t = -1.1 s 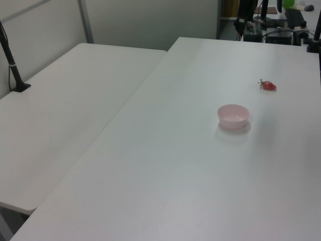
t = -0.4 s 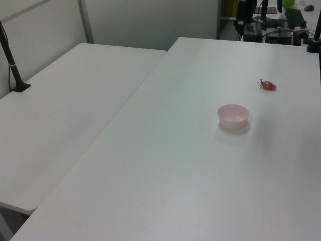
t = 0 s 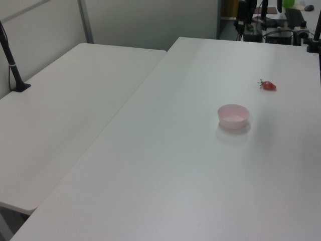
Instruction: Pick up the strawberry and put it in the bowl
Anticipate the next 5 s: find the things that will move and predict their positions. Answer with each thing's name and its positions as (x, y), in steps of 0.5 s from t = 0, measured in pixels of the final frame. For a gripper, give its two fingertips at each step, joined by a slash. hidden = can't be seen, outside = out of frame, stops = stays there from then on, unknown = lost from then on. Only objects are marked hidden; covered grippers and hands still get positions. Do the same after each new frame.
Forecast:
red strawberry: (268, 85) (268, 85) (268, 85) (268, 85) (268, 85) (266, 85) (255, 76) (240, 91) (231, 106) (230, 117) (231, 117)
gripper: (248, 24)/(240, 32) (257, 21)/(255, 30) (263, 47)/(259, 56) (270, 71)/(265, 80) (273, 81)/(266, 89) (270, 85)/(267, 89) (258, 76)/(255, 80) (241, 90)/(237, 95) (234, 105)/(228, 110) (235, 88)/(222, 98) (243, 25)/(228, 32)

